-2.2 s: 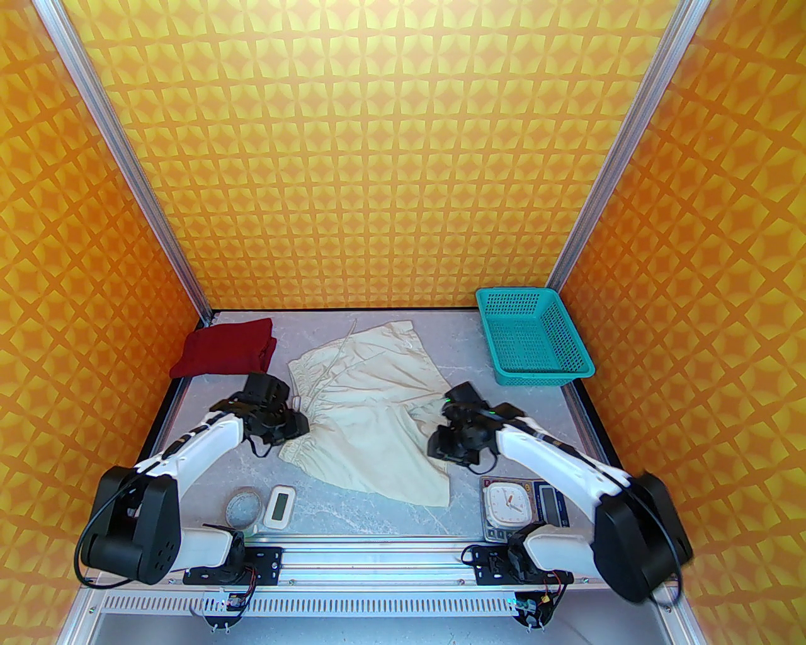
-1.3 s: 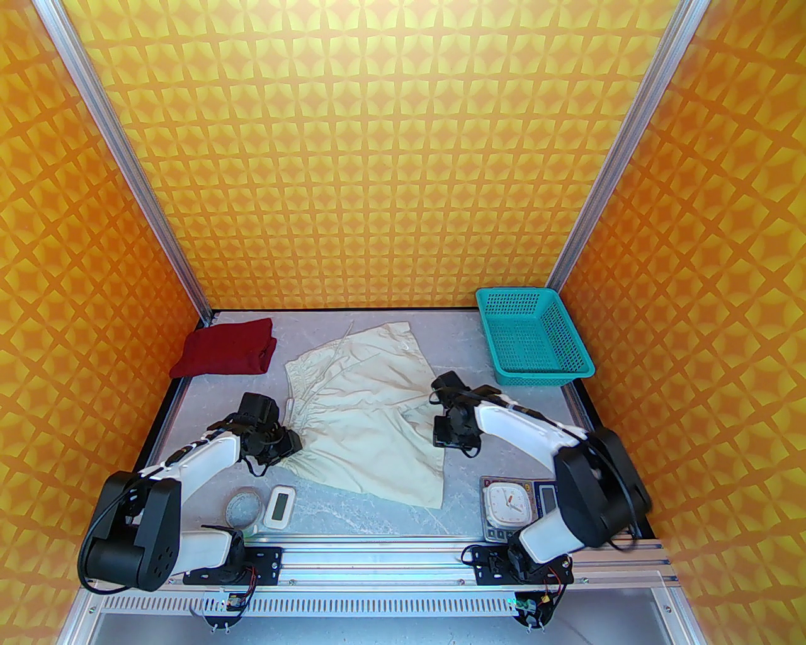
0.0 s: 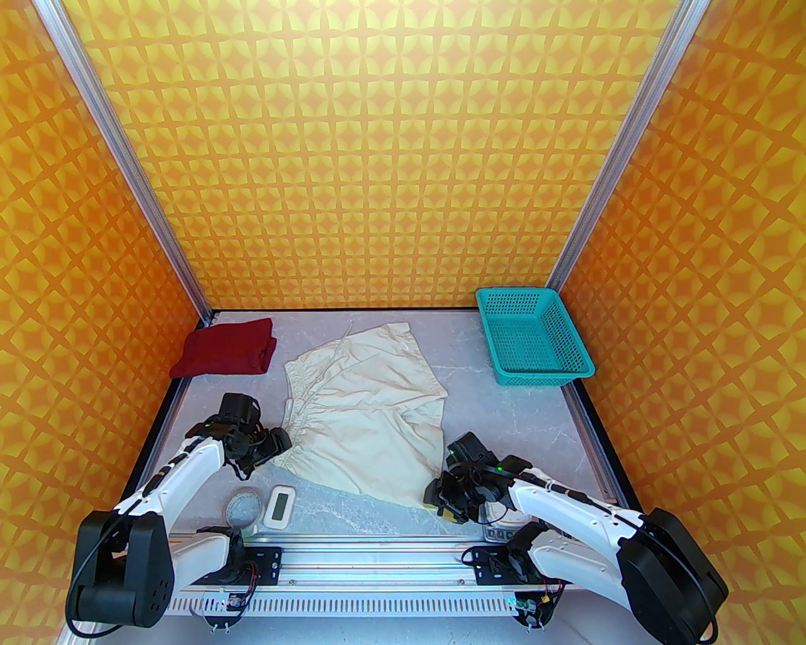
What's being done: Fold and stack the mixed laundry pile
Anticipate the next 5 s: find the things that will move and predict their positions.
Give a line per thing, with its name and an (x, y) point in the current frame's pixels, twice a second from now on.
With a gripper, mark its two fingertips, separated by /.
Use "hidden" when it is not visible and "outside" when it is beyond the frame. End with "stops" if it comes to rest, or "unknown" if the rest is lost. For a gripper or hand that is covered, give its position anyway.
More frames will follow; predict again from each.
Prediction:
cream shorts: (366, 414) (366, 412) (366, 409) (367, 404) (368, 387) (369, 374) (368, 371) stops
left gripper: (273, 460)/(286, 443) (276, 454)/(285, 443) (279, 449)/(283, 442) (282, 437)/(283, 433) (286, 396)/(286, 393) (287, 365)/(287, 362) (287, 364)/(287, 361) (285, 360)/(286, 355) (275, 353)/(279, 341) (285, 351)/(289, 340) (301, 350)/(303, 343)
right gripper: (450, 517)/(428, 501) (446, 499)/(432, 487) (441, 481)/(435, 473) (438, 453)/(438, 448) (435, 386)/(435, 381) (419, 329)/(419, 324) (408, 329)/(408, 324) (402, 325)/(400, 319) (408, 328)/(402, 318) (405, 330)/(400, 321) (400, 331)/(397, 325)

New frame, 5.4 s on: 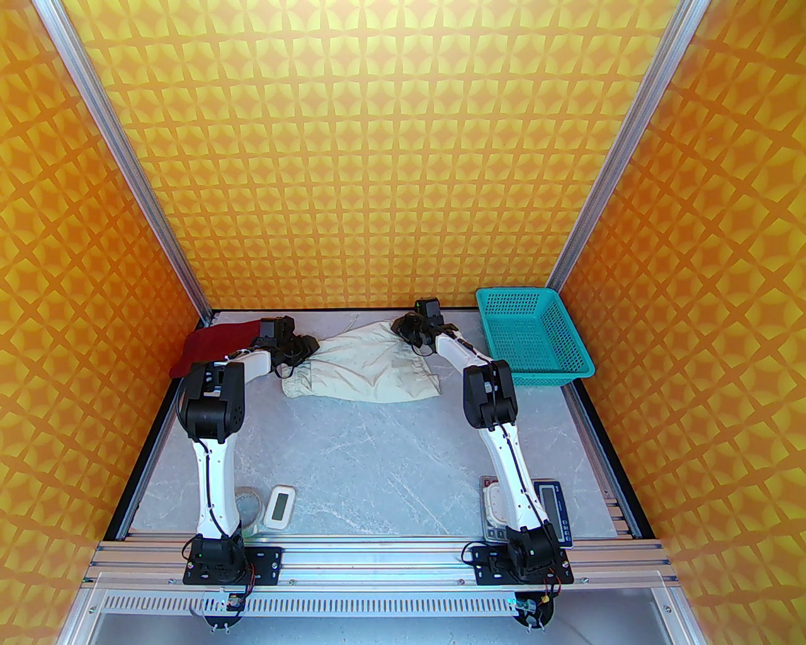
cream shorts: (364, 367) (364, 367) (365, 368) (374, 386) (376, 393) stops
left gripper: (314, 349)/(315, 345) (315, 340)/(316, 336) (318, 369)/(319, 365) (327, 399)/(328, 395) (311, 389)/(313, 383) (276, 412)/(289, 393) (264, 424)/(285, 398) (269, 431)/(286, 401) (281, 432)/(294, 396) (293, 414)/(300, 391) (300, 398)/(303, 389)
right gripper: (395, 331)/(394, 328) (408, 327)/(406, 324) (409, 370)/(407, 366) (424, 398)/(423, 394) (405, 397)/(402, 389) (338, 423)/(323, 403) (309, 434)/(292, 420) (306, 431)/(288, 418) (313, 427)/(294, 412) (318, 424)/(300, 402) (345, 411)/(334, 391)

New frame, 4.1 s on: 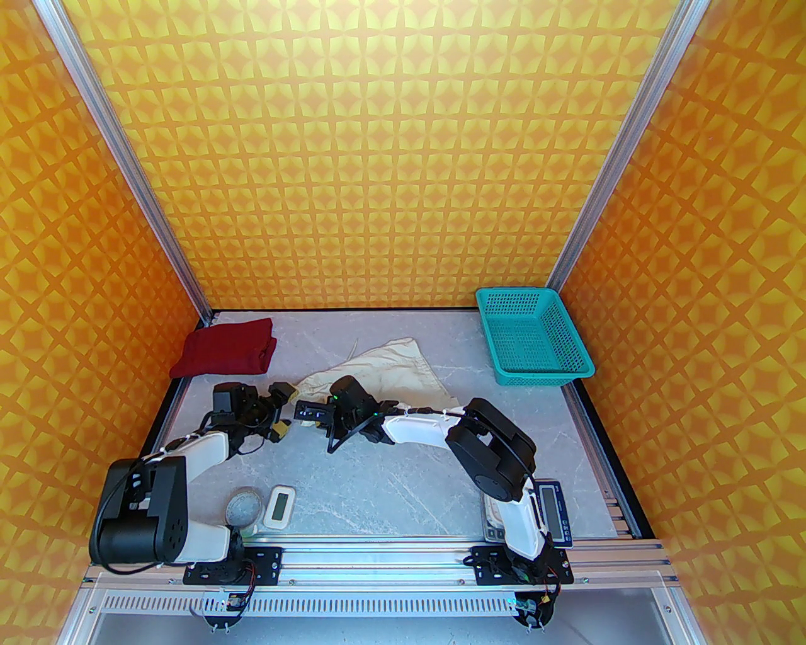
cream shorts: (377, 393) (377, 392) (375, 396) (371, 398) (366, 398) (364, 398) (361, 398) (355, 399) (350, 399) stops
left gripper: (283, 432)/(296, 394) (295, 410)/(301, 391) (300, 396)/(303, 389) (302, 384)/(304, 380) (296, 386)/(297, 382) (295, 384)/(296, 380) (293, 379)/(295, 375) (294, 367)/(295, 363) (297, 362)/(298, 359) (300, 358)/(301, 354) (302, 358)/(304, 354)
right gripper: (315, 426)/(296, 411) (318, 424)/(301, 400) (357, 404)/(349, 389) (385, 416)/(384, 411) (417, 426)/(416, 421) (433, 448)/(432, 443) (426, 428)/(425, 423) (375, 383)/(372, 378) (360, 385)/(357, 380) (345, 387)/(343, 382) (339, 409)/(336, 404)

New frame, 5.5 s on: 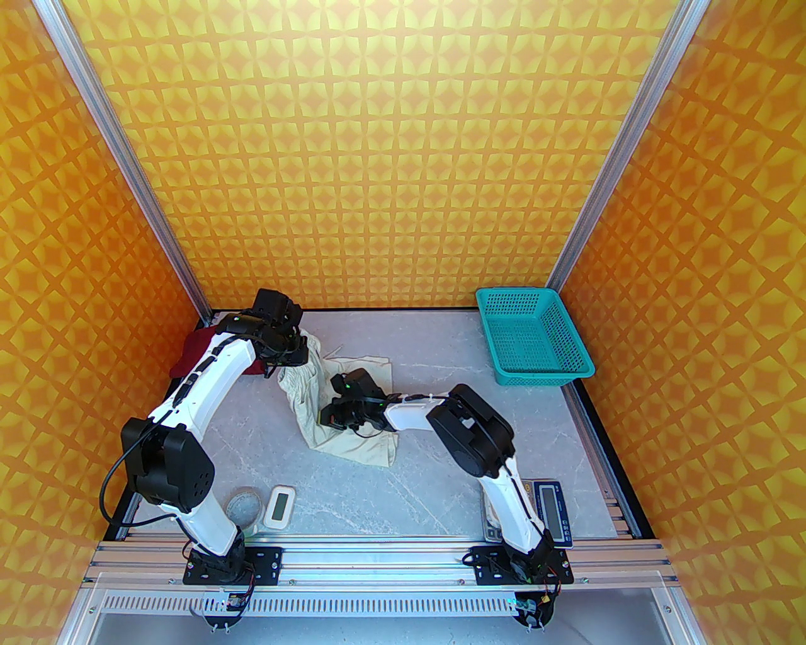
cream shorts: (339, 402) (339, 402) (341, 403) (350, 406) (354, 408) (355, 412) (354, 414) (354, 414) (354, 411) stops
left gripper: (304, 358)/(305, 354) (304, 357)/(305, 353) (309, 357)/(310, 353) (328, 362)/(329, 358) (348, 371)/(350, 367) (367, 389)/(370, 385) (388, 393)/(395, 385) (375, 386)/(380, 379) (354, 411)/(357, 407) (356, 427)/(358, 423) (338, 431)/(343, 426)
right gripper: (324, 422)/(321, 417) (321, 434)/(319, 429) (332, 437)/(330, 432) (387, 416)/(384, 411) (401, 431)/(398, 426) (407, 437)/(403, 432) (408, 433)/(404, 428) (403, 412)/(400, 407) (380, 386)/(378, 381) (385, 385)/(382, 380) (372, 398)/(365, 391)

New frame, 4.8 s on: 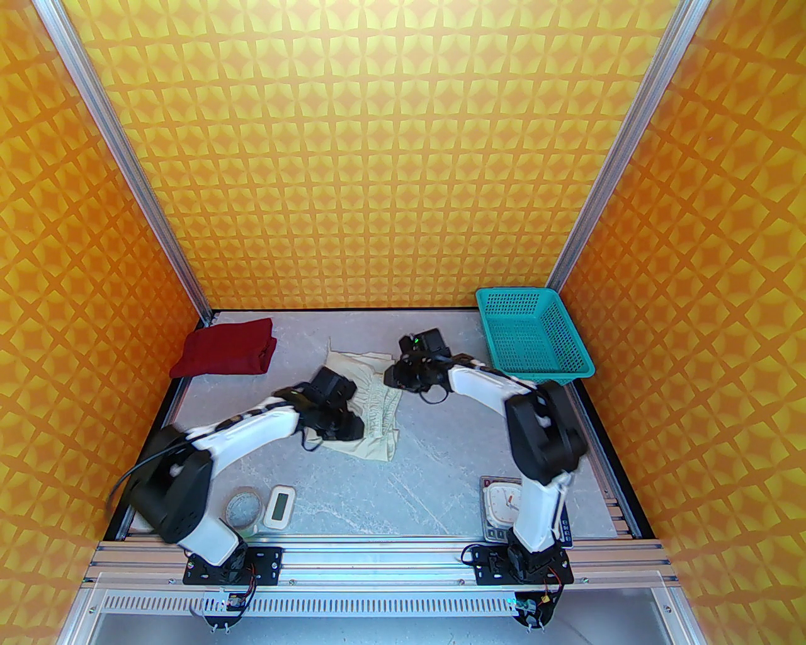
cream shorts: (356, 407) (356, 407) (356, 406) (358, 403) (361, 402) (361, 402) (361, 398) (360, 393) (338, 382) (304, 358) (267, 339)
left gripper: (356, 436)/(359, 432) (312, 425)/(319, 416) (283, 423)/(295, 407) (286, 431)/(304, 407) (300, 429)/(320, 401) (313, 420)/(334, 390) (324, 405)/(337, 384) (334, 388)/(338, 379) (323, 370)/(325, 365) (295, 344)/(297, 339) (263, 327)/(265, 322)
right gripper: (388, 384)/(385, 379) (348, 419)/(333, 408) (322, 441)/(302, 429) (326, 438)/(308, 427) (337, 432)/(319, 417) (338, 433)/(322, 416) (353, 435)/(341, 412) (372, 436)/(365, 407) (413, 424)/(423, 396) (426, 418)/(442, 392) (421, 415)/(432, 388)

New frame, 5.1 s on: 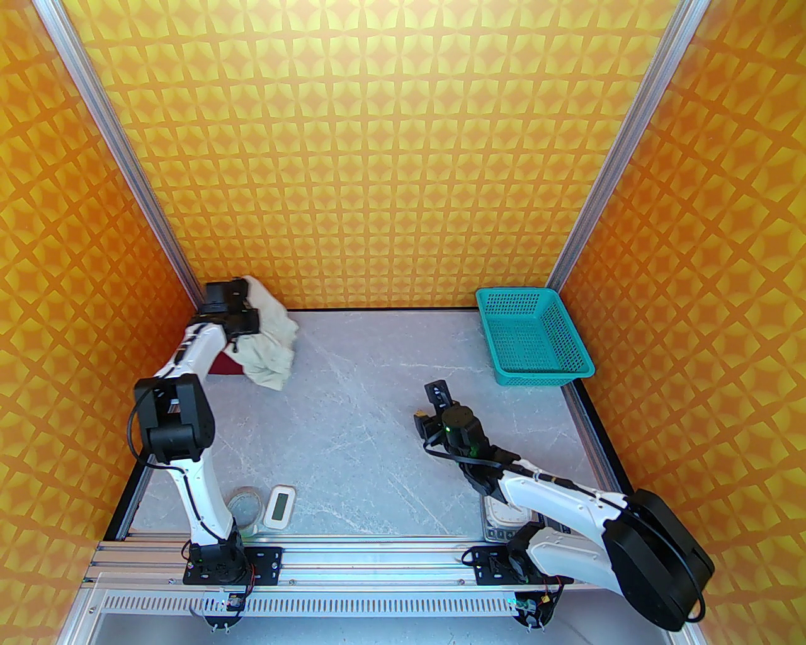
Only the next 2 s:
cream shorts: (259, 335) (241, 344) (225, 350) stops
left gripper: (257, 324)/(258, 319) (227, 334)/(228, 329) (205, 343)/(207, 337) (231, 329)/(238, 319) (266, 370)/(274, 359)
right gripper: (419, 414)/(429, 387) (409, 403)/(418, 373) (415, 390)/(427, 359) (461, 397)/(485, 364) (469, 401)/(497, 373)

